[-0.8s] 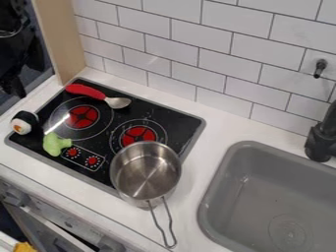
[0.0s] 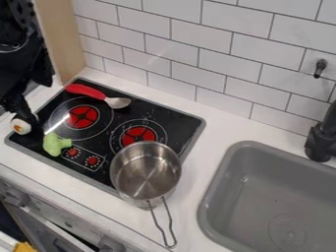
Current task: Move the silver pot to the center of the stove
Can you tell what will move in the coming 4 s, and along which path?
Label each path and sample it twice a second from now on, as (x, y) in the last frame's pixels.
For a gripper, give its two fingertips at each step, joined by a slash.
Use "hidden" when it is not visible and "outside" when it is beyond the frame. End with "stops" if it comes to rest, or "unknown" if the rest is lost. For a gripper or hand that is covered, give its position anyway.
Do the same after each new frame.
silver pot: (146, 177) (146, 177) (146, 177) (150, 176) (156, 174) (155, 158) (143, 131) (129, 121) (121, 123)
black robot gripper: (33, 124)/(48, 86) (64, 159)/(88, 126) (95, 195)/(127, 166) (115, 206)/(142, 185) (127, 201)/(139, 189) (128, 183)/(135, 174) (116, 154)/(122, 145) (104, 144)/(110, 136) (100, 148)/(106, 139)

